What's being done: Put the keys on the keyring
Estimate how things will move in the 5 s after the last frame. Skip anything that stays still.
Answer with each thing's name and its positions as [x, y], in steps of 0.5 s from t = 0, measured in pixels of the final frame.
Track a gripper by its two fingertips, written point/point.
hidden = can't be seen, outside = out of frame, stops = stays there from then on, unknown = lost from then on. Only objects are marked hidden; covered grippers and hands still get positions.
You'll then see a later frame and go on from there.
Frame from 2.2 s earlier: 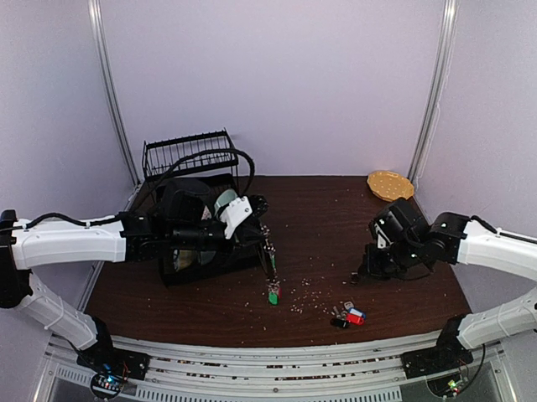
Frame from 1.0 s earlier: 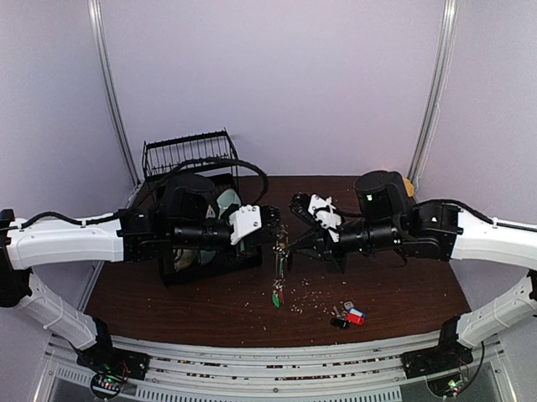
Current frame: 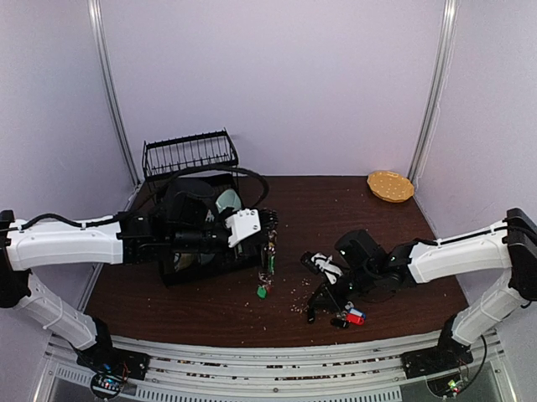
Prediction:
large metal keyring plate: [268, 251] [270, 261] [271, 262] [268, 262] [269, 263] [270, 261] [271, 257] [272, 252] [274, 248] [273, 249] [270, 255]
key with green tag: [262, 290] [272, 307] [269, 306] [263, 307] [260, 316] [261, 317] [264, 314] [268, 306] [273, 297] [274, 296] [271, 304]
key with green tag: [272, 261] [274, 268] [273, 273] [272, 275] [272, 276] [272, 277] [273, 275] [275, 271] [276, 269] stops
key with red tag: [268, 286] [279, 302] [274, 302] [268, 305] [267, 312] [267, 313] [270, 311] [275, 305] [280, 299] [281, 298] [277, 302]
key with yellow tag: [272, 245] [273, 250] [275, 251] [271, 260] [274, 260] [277, 260] [277, 258] [275, 255] [279, 250] [278, 249] [273, 250]
left gripper: [268, 238]/[268, 241] [269, 244]/[269, 247] [270, 246]/[270, 250] [268, 247]/[268, 250] [269, 245]/[269, 249] [268, 245]/[265, 250] [265, 248]/[262, 252] [265, 246]/[263, 251] [271, 233]/[270, 239] [272, 230]/[272, 236] [268, 236]/[268, 240]
right gripper: [309, 304]/[312, 307] [304, 279]/[312, 287] [282, 236]/[279, 252] [270, 245]/[272, 250] [272, 245]/[274, 250] [273, 245]/[274, 250] [274, 243]/[275, 247] [275, 238]/[276, 243] [276, 232]/[277, 238] [276, 230]/[277, 237] [274, 232]/[274, 242]

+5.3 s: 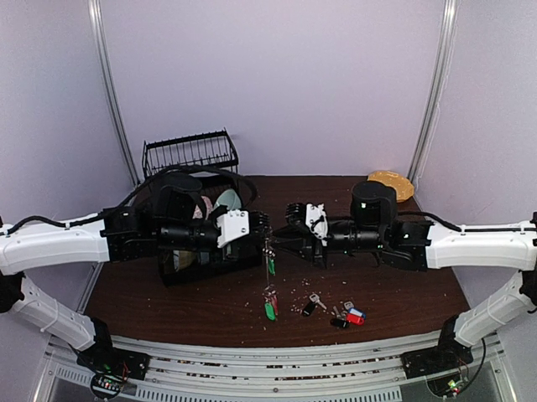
large metal keyring plate: [268, 260] [263, 251] [267, 245] [272, 246] [273, 250] [267, 253] [265, 262] [271, 272] [291, 285] [281, 292] [273, 286]
key with green tag: [269, 309] [257, 294] [261, 295] [269, 305] [268, 309] [267, 306] [260, 305] [249, 307] [263, 330] [267, 342] [266, 337]
key with green tag: [272, 265] [270, 265] [275, 263] [278, 264] [278, 267] [271, 268] [264, 275] [262, 286] [268, 300] [275, 307] [275, 299]
key with red tag: [274, 304] [265, 291] [271, 292] [277, 303] [275, 306] [272, 302] [265, 303] [256, 310] [268, 329] [272, 340] [271, 334]
key with yellow tag: [269, 251] [269, 253] [272, 250] [278, 249] [278, 251] [271, 247] [271, 253] [277, 267] [286, 284] [288, 284] [282, 274]
left gripper: [266, 240]/[266, 243] [264, 241]/[264, 244] [267, 231]/[267, 242] [271, 228]/[271, 237] [272, 232]/[272, 238] [266, 241]/[266, 246] [264, 253]/[263, 256] [268, 262]/[267, 264] [278, 270]/[276, 273] [277, 275]/[275, 277] [272, 269]/[271, 272]
right gripper: [273, 234]/[273, 245] [269, 239]/[271, 245] [274, 234]/[275, 240] [277, 231]/[277, 236] [276, 233]/[277, 238] [288, 227]/[287, 237] [292, 228]/[293, 247] [284, 237]/[293, 262] [301, 233]/[307, 261] [291, 240]/[301, 271] [295, 259]/[305, 283]

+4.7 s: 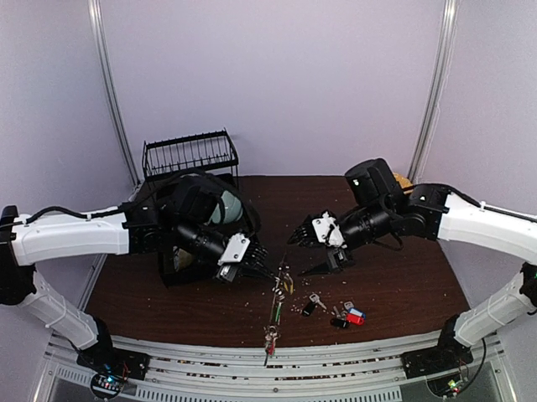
large metal keyring plate: [278, 295] [270, 281] [262, 267] [261, 262] [261, 263] [261, 258] [260, 260] stops
key with black tag: [313, 305] [313, 305] [313, 305] [313, 305] [311, 304] [308, 304] [307, 304] [304, 305] [301, 306] stops
key with green tag: [268, 347] [265, 332] [261, 316] [263, 308] [256, 315] [255, 305] [262, 308] [261, 312] [255, 308] [256, 308] [258, 312]
key with green tag: [278, 310] [273, 293] [268, 276] [265, 272] [262, 275] stops
key with red tag: [273, 344] [271, 328] [269, 312] [269, 304] [262, 310] [260, 302] [267, 304] [267, 308] stops
key with yellow tag: [289, 284] [278, 268] [268, 253] stops
left gripper: [277, 276]/[275, 279] [269, 265]/[268, 268] [261, 253]/[260, 256] stops
right gripper: [288, 243]/[299, 275] [299, 269]/[308, 288] [310, 294]/[317, 302] [312, 298]/[318, 304] [310, 299]/[317, 304] [308, 297]/[315, 304] [307, 298]/[315, 304] [305, 299]/[313, 306] [301, 300]/[308, 308] [296, 300]/[303, 311] [295, 299]/[304, 310]

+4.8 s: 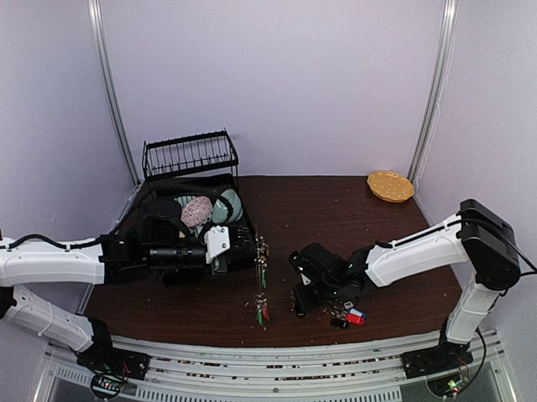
large metal keyring plate: [259, 263] [259, 260] [259, 258] [258, 258] [258, 260] [257, 260] [260, 265] [286, 287] [300, 286] [297, 274] [294, 262]
key with black tag: [299, 307] [299, 308] [299, 308] [298, 308] [298, 308] [298, 300] [299, 280] [303, 284] [308, 280] [308, 273] [306, 265]
key with green tag: [259, 314] [257, 310] [255, 306] [256, 307] [257, 309] [255, 310] [254, 318] [267, 339] [264, 328] [291, 335] [295, 330]
key with green tag: [263, 278] [262, 277] [261, 276] [261, 275] [262, 275] [260, 276] [257, 287] [270, 306] [285, 301] [301, 296] [303, 285]
key with red tag: [265, 311] [263, 307] [261, 302] [261, 303] [262, 306] [261, 307] [260, 315] [274, 337] [275, 327] [301, 333] [305, 326]
key with yellow tag: [264, 252] [265, 251] [266, 250] [265, 250] [265, 250] [262, 251] [264, 261] [288, 284] [295, 276] [300, 266] [301, 254]
left gripper: [258, 252]/[258, 255] [258, 252]/[258, 256] [258, 253]/[258, 256] [258, 253]/[258, 256] [258, 253]/[258, 256] [256, 255]/[256, 258] [256, 264]/[256, 268] [273, 278]/[273, 282] [283, 270]/[283, 274] [290, 264]/[290, 268] [293, 255]/[293, 259]
right gripper: [294, 300]/[302, 311] [297, 299]/[306, 309] [299, 298]/[310, 307] [299, 300]/[308, 308] [297, 302]/[305, 311] [296, 294]/[301, 302] [298, 272]/[300, 275] [302, 272]/[304, 275] [306, 268]/[308, 272] [309, 263]/[311, 267] [308, 257]/[310, 260]

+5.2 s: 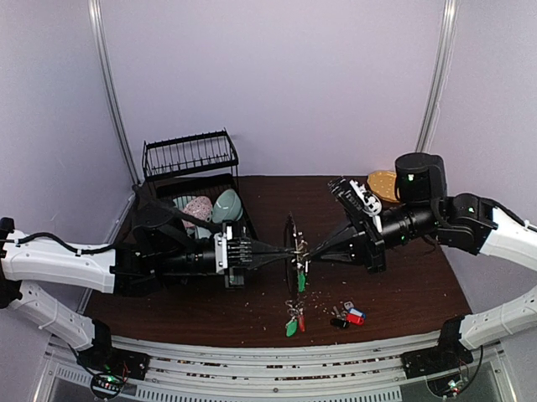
large metal keyring plate: [293, 258] [295, 253] [290, 258] [292, 259] [296, 256] [297, 253] [293, 252] [294, 256] [298, 259] [304, 258] [307, 254]
key with black tag: [305, 263] [305, 265] [305, 261] [305, 255] [307, 256] [308, 256] [307, 255] [307, 256] [308, 258] [313, 259] [315, 256]
key with green tag: [291, 326] [273, 318] [280, 327] [269, 326] [282, 328] [290, 325] [287, 318] [294, 324] [301, 325] [295, 319] [296, 310]
key with red tag: [301, 321] [283, 315] [291, 321] [285, 321] [295, 322] [300, 320] [298, 315] [304, 317] [309, 318] [303, 316] [303, 309]
key with yellow tag: [300, 250] [301, 253] [299, 253] [302, 251] [302, 250] [302, 250] [301, 248] [301, 249] [304, 252] [309, 255] [311, 255]
left gripper: [294, 250]/[294, 255] [294, 248]/[294, 252] [293, 249]/[293, 253] [297, 244]/[297, 248] [297, 243]/[297, 247] [297, 243]/[297, 247] [297, 243]/[297, 248] [297, 241]/[298, 249] [296, 232]/[299, 249] [299, 223]/[301, 245] [303, 237]/[300, 254]
right gripper: [306, 255]/[308, 258] [305, 250]/[307, 255] [305, 248]/[306, 252] [307, 243]/[308, 248] [310, 228]/[311, 241] [306, 226]/[306, 242] [302, 231]/[304, 243] [301, 238]/[303, 242] [304, 238]/[306, 242] [309, 239]/[311, 243] [310, 239]/[312, 243]

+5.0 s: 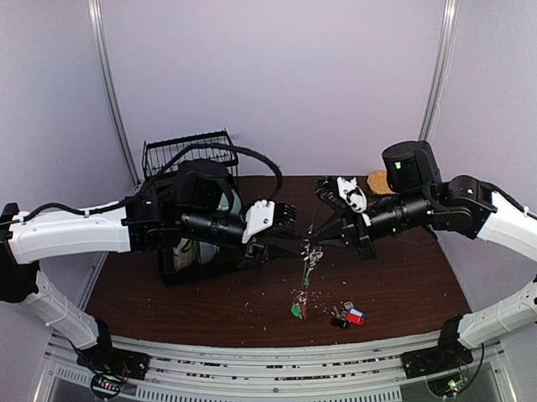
large metal keyring plate: [307, 254] [306, 256] [306, 252] [306, 255] [306, 306] [310, 319] [310, 319] [311, 319] [311, 319] [311, 318] [300, 288]
key with black tag: [315, 256] [313, 256] [313, 253] [314, 255] [324, 310] [346, 328] [346, 328] [346, 328] [346, 328] [345, 328] [335, 315]
key with green tag: [296, 309] [293, 316] [290, 310] [290, 310] [271, 334] [265, 332] [267, 332] [274, 326] [274, 326] [274, 325] [263, 299]
key with green tag: [307, 276] [306, 276] [305, 274] [304, 276] [303, 325] [309, 346] stops
key with red tag: [303, 309] [301, 312] [297, 307] [297, 308] [297, 340] [294, 348] [294, 348] [294, 348] [294, 348] [293, 347] [284, 321]
key with yellow tag: [311, 255] [311, 255] [309, 252] [310, 254] [323, 306] [337, 332] [337, 332] [337, 332] [337, 332] [337, 331] [321, 302]
left gripper: [304, 238]/[300, 255] [306, 236]/[303, 252] [306, 232]/[304, 241] [306, 234]/[305, 240] [305, 235]/[303, 238] [279, 255]/[276, 262] [277, 326]/[273, 332] [266, 258]/[261, 262] [203, 203]/[197, 223] [193, 209]/[183, 234] [185, 206]/[176, 232]
right gripper: [310, 239]/[312, 243] [309, 237]/[311, 241] [308, 235]/[310, 240] [308, 235]/[310, 239] [307, 230]/[308, 235] [320, 243]/[323, 248] [337, 294]/[347, 304] [361, 220]/[365, 230] [350, 226]/[357, 238] [312, 305]/[322, 310] [294, 273]/[307, 281]

